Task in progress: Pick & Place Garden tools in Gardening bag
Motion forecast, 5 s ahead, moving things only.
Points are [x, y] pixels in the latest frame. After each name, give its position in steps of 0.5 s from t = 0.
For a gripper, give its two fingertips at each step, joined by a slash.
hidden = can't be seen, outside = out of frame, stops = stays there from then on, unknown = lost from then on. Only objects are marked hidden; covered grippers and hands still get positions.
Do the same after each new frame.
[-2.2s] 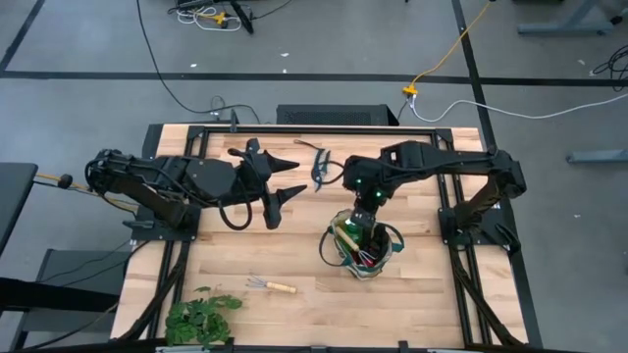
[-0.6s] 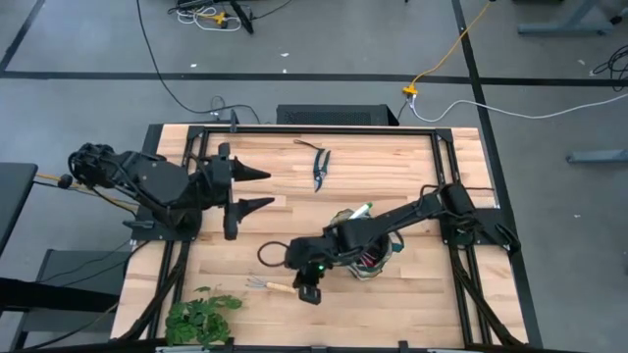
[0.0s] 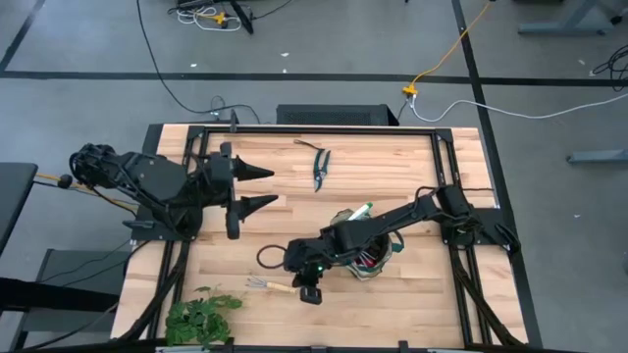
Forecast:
robot's left gripper: [275, 174]/[279, 197] [263, 216]/[265, 238] [278, 261]/[278, 281] [272, 273]/[271, 290] [278, 282]/[276, 297] [280, 280]/[278, 295] [279, 283]/[277, 294] [277, 284]/[276, 289] [279, 263]/[279, 268] [310, 232]/[309, 237] [326, 229]/[326, 234]
robot's right gripper: [294, 286]/[294, 285] [312, 264]/[312, 262] [335, 245]/[335, 242] [352, 235]/[352, 232] [362, 231]/[362, 229] [363, 230]/[364, 228] [368, 229]/[368, 227] [371, 225]/[371, 222] [384, 214]/[385, 211] [393, 209]/[394, 207] [394, 208]/[395, 206]

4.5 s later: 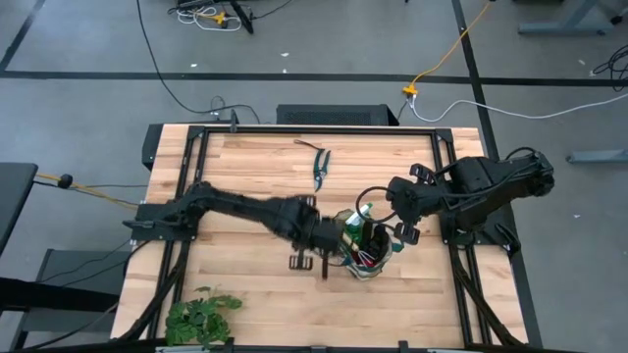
robot's left gripper: [310, 232]/[309, 237] [326, 229]/[326, 234] [354, 228]/[353, 233] [368, 231]/[367, 237] [368, 228]/[367, 233] [369, 223]/[368, 229] [369, 223]/[367, 229] [369, 223]/[368, 229] [369, 223]/[367, 229] [367, 215]/[365, 228] [349, 200]/[348, 215]
robot's right gripper: [393, 209]/[394, 207] [394, 208]/[395, 206] [396, 207]/[397, 205] [398, 207]/[399, 205] [389, 221]/[389, 219] [385, 234]/[385, 232] [373, 234]/[375, 220] [367, 227]/[373, 209] [367, 228]/[368, 223] stops

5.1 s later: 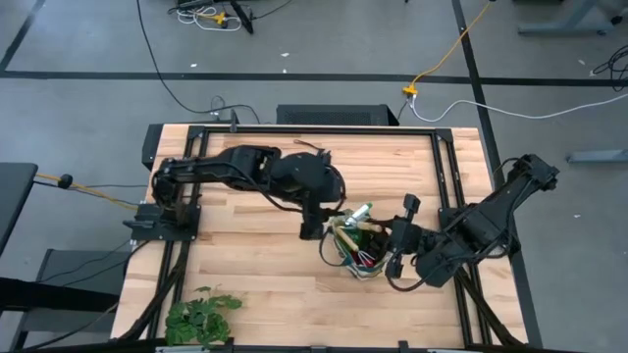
small hand rake with wooden handle: [360, 225] [358, 232] [356, 240] [354, 244] stops
robot's left gripper: [346, 199]/[345, 214] [343, 197]/[341, 213] [345, 197]/[343, 212] [345, 197]/[344, 212] [345, 197]/[344, 213] [343, 195]/[342, 210] [330, 172]/[330, 187] [328, 160]/[331, 175] [326, 158]/[333, 170] [326, 158]/[334, 169] [327, 144]/[336, 155]
robot's right gripper: [368, 228]/[369, 223] [360, 224]/[363, 221] [358, 228]/[362, 222] [356, 235]/[361, 225] [356, 236]/[358, 229] [369, 213]/[372, 207] [377, 182]/[381, 174] [375, 166]/[379, 156] [358, 165]/[361, 156] [348, 165]/[351, 157] [332, 161]/[336, 154]

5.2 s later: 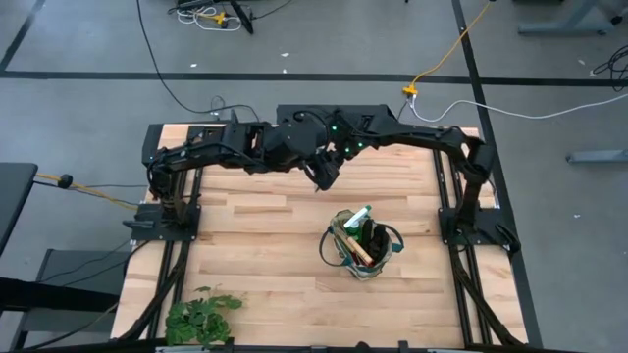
robot's left gripper: [329, 142]/[338, 153] [333, 144]/[341, 154] [333, 147]/[341, 158] [337, 157]/[343, 169] [338, 162]/[344, 174] [339, 168]/[344, 180] [339, 172]/[343, 184] [337, 172]/[341, 185] [333, 171]/[338, 183] stops
robot's right gripper: [329, 161]/[335, 155] [322, 165]/[328, 161] [322, 163]/[330, 161] [322, 164]/[330, 163] [320, 168]/[328, 167] [317, 164]/[322, 164] [317, 169]/[323, 168] [318, 174]/[323, 174] [315, 164]/[320, 164] stops

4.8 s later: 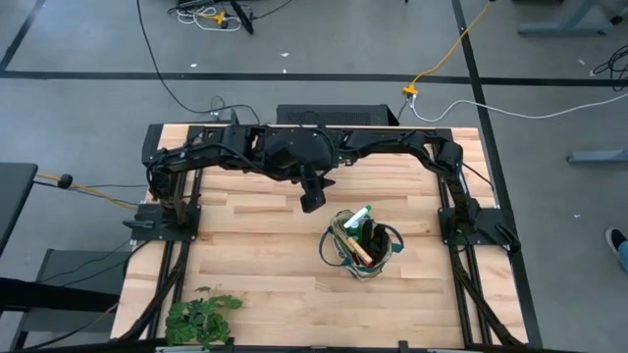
robot's left gripper: [331, 170]/[335, 183] [328, 170]/[331, 183] [327, 172]/[331, 185] [325, 170]/[329, 183] [323, 161]/[329, 173] [307, 146]/[316, 156] [287, 133]/[297, 140] [296, 140]/[305, 146] [303, 146]/[312, 151] [306, 151]/[315, 155] [309, 151]/[317, 155]
robot's right gripper: [317, 164]/[321, 164] [316, 164]/[321, 164] [317, 164]/[320, 165] [318, 180]/[318, 180] [321, 166]/[323, 166] [334, 163]/[342, 158] [352, 151]/[358, 145] [360, 149]/[365, 143] stops

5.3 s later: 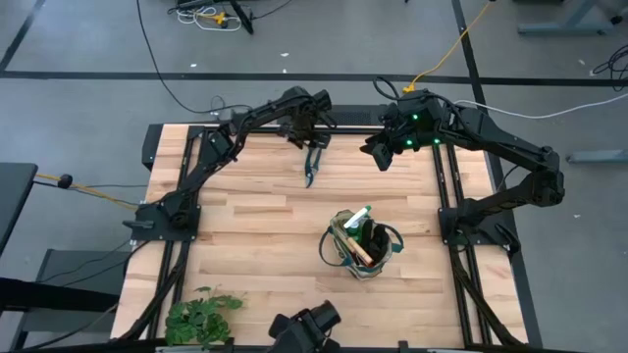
robot's left gripper: [304, 150]/[312, 152] [305, 151]/[314, 153] [306, 154]/[314, 156] [303, 153]/[312, 155] [307, 156]/[313, 157] [311, 157]/[313, 158] [305, 159]/[305, 159] [301, 159]/[301, 159] [305, 162]/[306, 162] [309, 165]/[310, 165] [302, 154]/[303, 154]

